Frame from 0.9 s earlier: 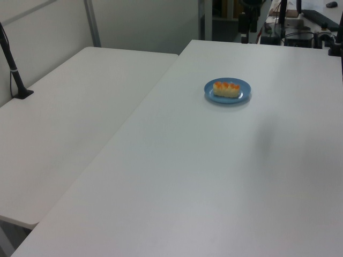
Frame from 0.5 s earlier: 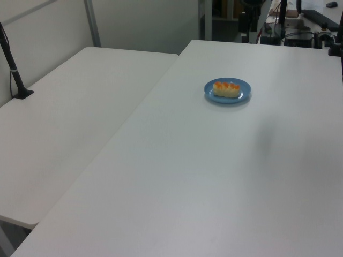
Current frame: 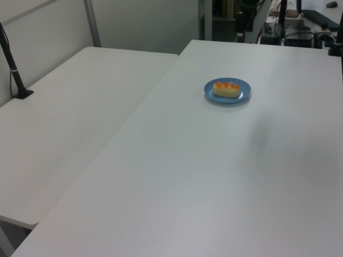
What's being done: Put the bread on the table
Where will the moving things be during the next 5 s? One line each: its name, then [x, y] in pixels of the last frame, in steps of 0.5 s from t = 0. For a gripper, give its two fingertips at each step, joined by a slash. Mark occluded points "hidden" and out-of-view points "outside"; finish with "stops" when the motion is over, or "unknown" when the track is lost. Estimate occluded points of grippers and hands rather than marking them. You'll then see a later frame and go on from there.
orange-topped bread loaf: [227, 89] [227, 89] [227, 89] [226, 90] [233, 84] [254, 89] [265, 88] [263, 76] [278, 82] [278, 90] [278, 90]
blue plate: [227, 90] [227, 90] [227, 90] [227, 90] [227, 90] [235, 86] [246, 82] [240, 88] stops
gripper: [249, 32]/[241, 43] [234, 54]/[227, 65] [229, 78]/[222, 89] [227, 87]/[222, 97] [227, 84]/[225, 89] [253, 90]/[252, 94] [264, 90]/[263, 94] [261, 78]/[260, 82] [277, 84]/[276, 89] [278, 76]/[276, 88] [256, 55]/[252, 68]

